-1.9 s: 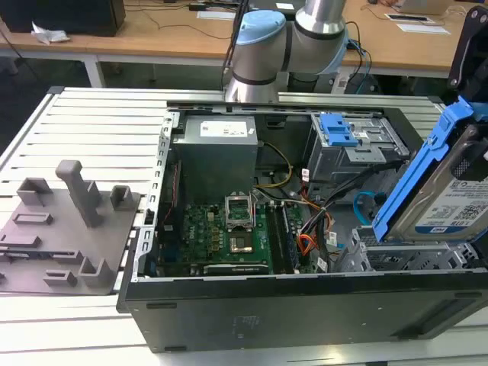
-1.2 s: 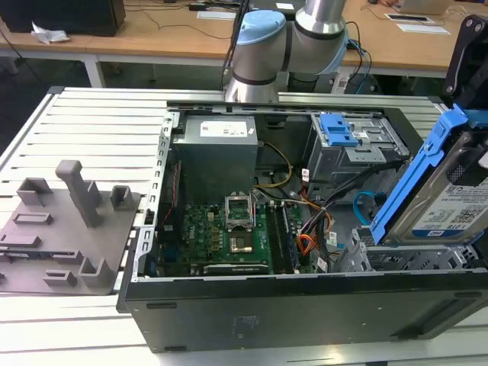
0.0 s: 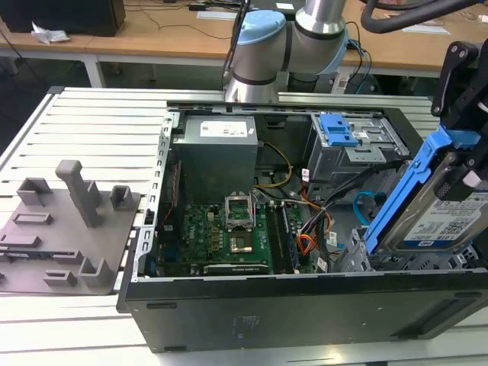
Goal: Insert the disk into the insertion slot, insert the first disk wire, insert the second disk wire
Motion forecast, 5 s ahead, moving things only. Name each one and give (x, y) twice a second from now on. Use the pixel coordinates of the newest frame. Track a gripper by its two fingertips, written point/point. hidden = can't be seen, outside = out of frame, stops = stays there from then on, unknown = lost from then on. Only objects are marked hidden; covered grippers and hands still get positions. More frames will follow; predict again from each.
hard disk in blue caddy: (442, 200) (439, 205) (435, 211) (432, 216) (432, 210) (433, 205) (434, 200) (434, 194) (434, 193) (432, 195) (427, 201)
gripper: (435, 169)/(450, 190) (431, 174)/(445, 195) (427, 180)/(440, 201) (422, 186)/(435, 207) (417, 181)/(430, 201) (416, 172)/(428, 192) (416, 166)/(429, 185) (426, 166)/(439, 185) (427, 165)/(440, 184) (424, 169)/(437, 188) (420, 175)/(432, 194)

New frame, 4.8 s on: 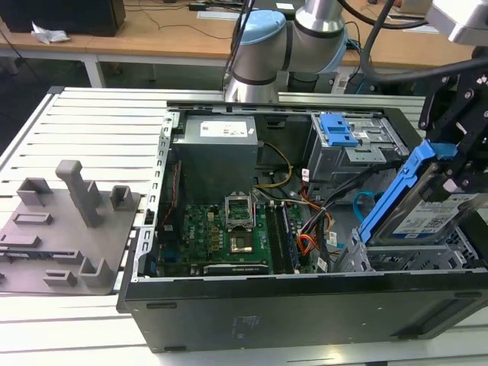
hard disk in blue caddy: (429, 199) (425, 204) (422, 208) (419, 211) (417, 213) (391, 251) stops
gripper: (421, 173)/(433, 192) (418, 177)/(430, 196) (414, 183)/(425, 201) (410, 188)/(421, 206) (409, 189)/(419, 208) (407, 187)/(421, 211) (410, 193)/(417, 205) (413, 199)/(414, 199) (413, 199)/(414, 199) (412, 200)/(413, 200) (408, 205)/(409, 206)

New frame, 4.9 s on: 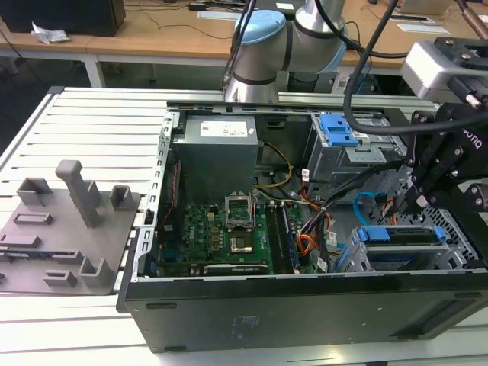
gripper: (409, 204)/(409, 205) (406, 209)/(406, 209) (404, 211)/(404, 211) (403, 213)/(403, 213) (405, 214)/(405, 214) (406, 217)/(407, 217) (407, 217)/(407, 218) (407, 217)/(407, 218) (407, 217)/(407, 218) (403, 210)/(411, 225) (415, 209)/(425, 226)

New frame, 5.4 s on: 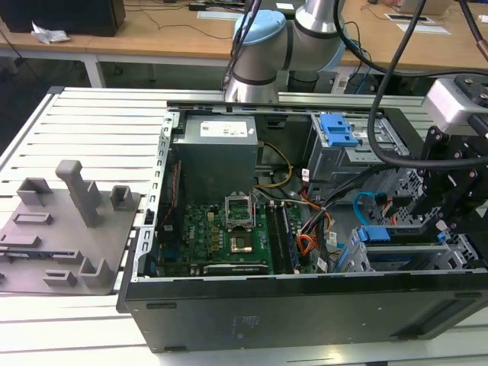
gripper: (419, 208)/(429, 226) (421, 206)/(431, 224) (423, 202)/(434, 220) (422, 200)/(433, 218) (417, 192)/(427, 209) (412, 183)/(421, 199) (406, 174)/(415, 190) (405, 174)/(414, 189) (405, 181)/(414, 196) (399, 188)/(407, 203) (398, 190)/(406, 204)

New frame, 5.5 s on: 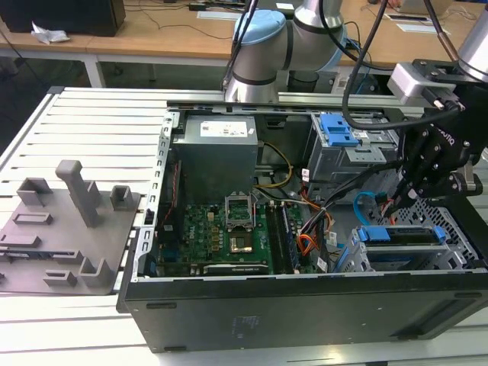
multicoloured disk power wire with black connector: (396, 204) (396, 204) (397, 204) (397, 205) (398, 205) (399, 208) (401, 211) (402, 214) (404, 216) stops
gripper: (400, 194)/(403, 200) (401, 195)/(403, 199) (403, 195)/(405, 199) (404, 195)/(406, 199) (405, 196)/(407, 200) (407, 200)/(409, 204) (410, 204)/(412, 208) (412, 208)/(414, 213) (414, 212)/(416, 216) stops

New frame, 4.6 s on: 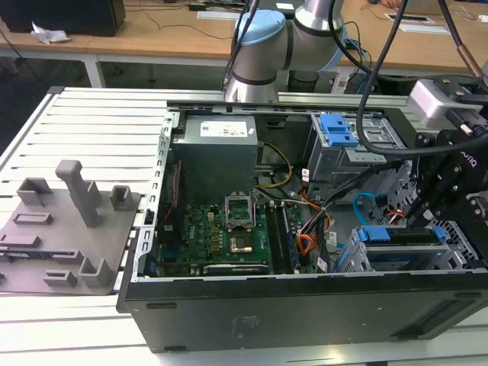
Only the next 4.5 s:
gripper: (414, 213)/(417, 217) (414, 213)/(417, 217) (415, 216)/(417, 220) (416, 218)/(418, 222) (417, 219)/(420, 223) (416, 218)/(418, 223) (416, 219)/(418, 223) (416, 220)/(418, 224) (415, 220)/(418, 225) (416, 213)/(423, 226)

